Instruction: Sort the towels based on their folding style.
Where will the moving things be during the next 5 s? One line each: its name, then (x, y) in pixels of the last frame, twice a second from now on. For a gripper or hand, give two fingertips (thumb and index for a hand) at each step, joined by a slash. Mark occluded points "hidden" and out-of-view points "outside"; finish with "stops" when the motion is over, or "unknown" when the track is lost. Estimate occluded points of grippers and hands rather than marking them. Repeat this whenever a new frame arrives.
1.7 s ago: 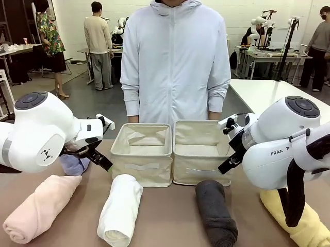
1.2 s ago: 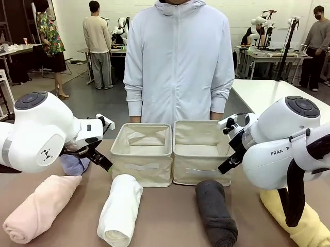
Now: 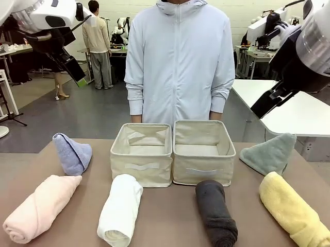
pink rolled towel: (42, 208) (42, 208) (42, 208) (42, 208) (42, 208) (42, 208) (42, 208) (60, 186) (89, 149) (124, 118) (182, 115)
hand on the left: (140, 137)/(137, 145) (140, 137)/(138, 144) (141, 137)/(138, 144) (149, 126)/(145, 133) (121, 130)/(112, 135) (77, 171)/(65, 177) (67, 197)/(42, 194) (81, 183)/(51, 176) (107, 145)/(77, 139) (137, 114)/(111, 110) (178, 108)/(175, 112)
hand on the right: (210, 133)/(212, 141) (211, 134)/(213, 141) (211, 134)/(213, 142) (211, 134)/(213, 142) (209, 133)/(211, 141) (205, 132)/(207, 139) (205, 130)/(207, 138) (210, 135)/(212, 143) (217, 143)/(219, 151) (223, 151)/(225, 158) (226, 152)/(228, 160)
robot's left gripper: (82, 84)/(65, 68) (83, 84)/(65, 68) (53, 70)/(54, 67) (4, 82)/(13, 81) (2, 83)/(9, 82) outside outside outside outside outside (18, 135)/(9, 123)
robot's right gripper: (287, 95)/(257, 115) (285, 102)/(257, 121) (313, 89)/(306, 96) outside outside outside outside outside stops

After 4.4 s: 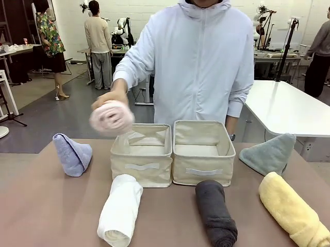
pink rolled towel: (113, 119) (170, 116) (196, 123) (200, 136) (200, 141) (199, 145) stops
blue triangular folded towel: (73, 155) (73, 155) (73, 155) (73, 155) (73, 155) (73, 155) (73, 155) (73, 155) (74, 155) (58, 137) (41, 112)
hand on the left: (128, 116)/(98, 110) (170, 109)/(162, 111) (193, 116)/(194, 122) (200, 128)/(203, 134) (196, 120)/(199, 125) (184, 115)/(187, 120) (153, 128)/(151, 134) (139, 140)/(137, 147) (141, 140)/(139, 148) (153, 131)/(150, 139) (164, 116)/(162, 125)
hand on the right: (223, 150)/(225, 158) (226, 152)/(228, 159) (224, 150)/(226, 157) (219, 145)/(221, 153) (216, 141)/(218, 149) (213, 137)/(215, 144) (211, 134)/(213, 141) (210, 133)/(212, 141) (211, 133)/(213, 140) (215, 137)/(217, 145) (218, 144)/(220, 152)
robot's left gripper: outside (10, 125)/(4, 113) (51, 130)/(35, 120) (54, 122)/(37, 113) (56, 131)/(38, 122) (62, 144)/(38, 138) (70, 147)/(47, 144) (70, 148)/(55, 147) (67, 147)/(63, 147) (58, 136)/(55, 135) (23, 89)/(19, 87)

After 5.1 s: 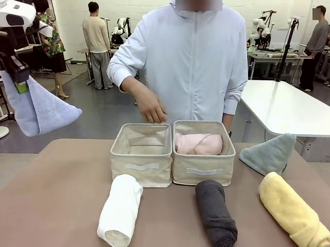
blue triangular folded towel: (37, 107) (21, 114) (8, 125) (6, 131) (45, 103) (126, 107) (138, 120) (140, 132) (136, 144) (133, 150) (132, 150)
dark gray rolled towel: (216, 214) (216, 214) (218, 209) (217, 154) (202, 135) (201, 146) (200, 151) stops
hand on the left: (167, 113)/(164, 121) (207, 164)/(198, 185) (226, 189)/(219, 217) (219, 140)/(224, 151) (205, 125)/(210, 135) (205, 139)/(211, 148) (205, 138)/(206, 156) (198, 119)/(198, 126) (170, 125)/(168, 130) outside outside
hand on the right: (218, 146)/(220, 153) (217, 144)/(219, 151) (218, 143)/(220, 151) (221, 147)/(223, 154) (224, 151)/(226, 158) (225, 150)/(227, 157) (224, 148)/(226, 156) (221, 148)/(223, 156) (218, 144)/(220, 151) (214, 138)/(216, 146) (210, 134)/(212, 142)
robot's left gripper: (23, 90)/(19, 87) (24, 96)/(21, 93) outside outside (16, 88)/(14, 84) (111, 89)/(110, 86) (127, 104)/(127, 102) (130, 116)/(130, 113) (128, 129)/(129, 126) (126, 142)/(127, 140) (127, 148)/(128, 142)

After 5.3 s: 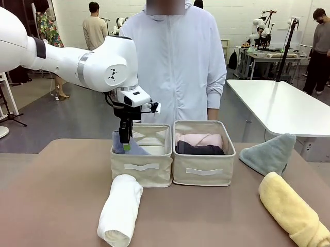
yellow rolled towel: (295, 213) (295, 213) (295, 213) (295, 213) (295, 213) (290, 198) (282, 173) (274, 149) (254, 147) (232, 152) (210, 157)
hand on the left: outside outside (145, 140)/(142, 148) (150, 140)/(148, 148) (152, 136)/(150, 144) (153, 134)/(151, 142) (154, 135)/(151, 142) (154, 135)/(152, 142) (153, 135)/(151, 142) stops
hand on the right: (208, 132)/(210, 139) (210, 134)/(212, 142) (214, 139)/(216, 147) (221, 116)/(220, 122) (258, 170)/(284, 166) (272, 188)/(307, 181) (263, 169)/(293, 163) (255, 150)/(279, 144) (241, 150)/(259, 147) (225, 154)/(238, 155) (209, 158)/(217, 164)
robot's left gripper: (126, 150)/(130, 136) (126, 149)/(130, 135) (90, 118)/(95, 103) (46, 139)/(52, 122) (48, 136)/(54, 119) (48, 136)/(54, 119) (48, 135)/(54, 119) (5, 100)/(12, 91) outside outside outside
robot's right gripper: outside outside outside outside outside outside outside outside outside outside (320, 127)/(315, 129)

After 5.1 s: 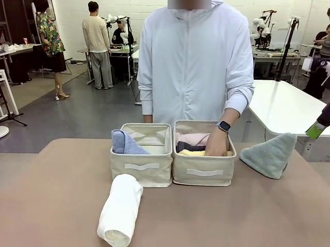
green triangular folded towel: (270, 156) (270, 156) (270, 156) (270, 156) (270, 156) (270, 156) (270, 156) (272, 156) (282, 142) (289, 133) (297, 138)
white rolled towel: (120, 210) (120, 210) (120, 210) (120, 210) (120, 210) (120, 210) (120, 210) (120, 210) (120, 210) (121, 210) (139, 192)
hand on the left: (152, 136)/(149, 144) (147, 138)/(144, 145) (142, 139)/(139, 146) (138, 140)/(135, 147) (137, 141)/(134, 149) (138, 142)/(135, 149) (142, 138)/(140, 146) (163, 120)/(162, 127) (158, 161)/(141, 167) (140, 200)/(110, 205) (151, 184)/(129, 189)
hand on the right: (206, 159)/(212, 165) (208, 149)/(212, 155) (209, 138)/(212, 146) (209, 132)/(211, 140) (208, 133)/(211, 141) (209, 133)/(211, 140) (211, 134)/(213, 142) (216, 141)/(218, 149) (219, 144)/(222, 152) stops
robot's right gripper: (316, 130)/(310, 135) (323, 126)/(318, 129) (314, 107)/(295, 112) (305, 130)/(287, 134) (300, 137)/(283, 140) (295, 144)/(282, 147) (290, 148)/(284, 150) (287, 148)/(285, 149) (307, 124)/(305, 125) (325, 113)/(324, 114) (294, 116)/(292, 117)

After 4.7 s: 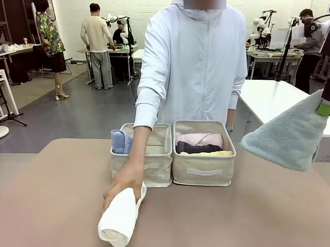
green triangular folded towel: (290, 134) (302, 141) (314, 148) (325, 154) (322, 156) (285, 140) (247, 125) (242, 123) (189, 108) (153, 100) (149, 102)
white rolled towel: (122, 210) (150, 179) (178, 149) (201, 126) (200, 134) stops
hand on the left: (137, 203)/(107, 207) (161, 171)/(144, 177) (185, 140)/(180, 147) (204, 117)/(210, 126) (200, 128)/(204, 139) (174, 133)/(174, 142) (147, 137)/(145, 145) (142, 139)/(139, 146) (141, 139)/(139, 146) outside outside
hand on the right: (221, 142)/(223, 149) (220, 143)/(222, 150) (219, 144)/(221, 151) (218, 144)/(220, 152) (217, 143)/(219, 151) (215, 140)/(217, 147) (212, 136)/(214, 144) (211, 134)/(213, 141) (211, 134)/(213, 141) (213, 136)/(215, 144) (217, 140)/(219, 148)
robot's right gripper: (324, 113)/(322, 114) (275, 112)/(274, 114) outside outside outside (293, 103)/(291, 104) (266, 103)/(264, 104) (264, 104)/(262, 105) (204, 85)/(203, 87) (164, 79)/(163, 80) (161, 83)/(160, 84)

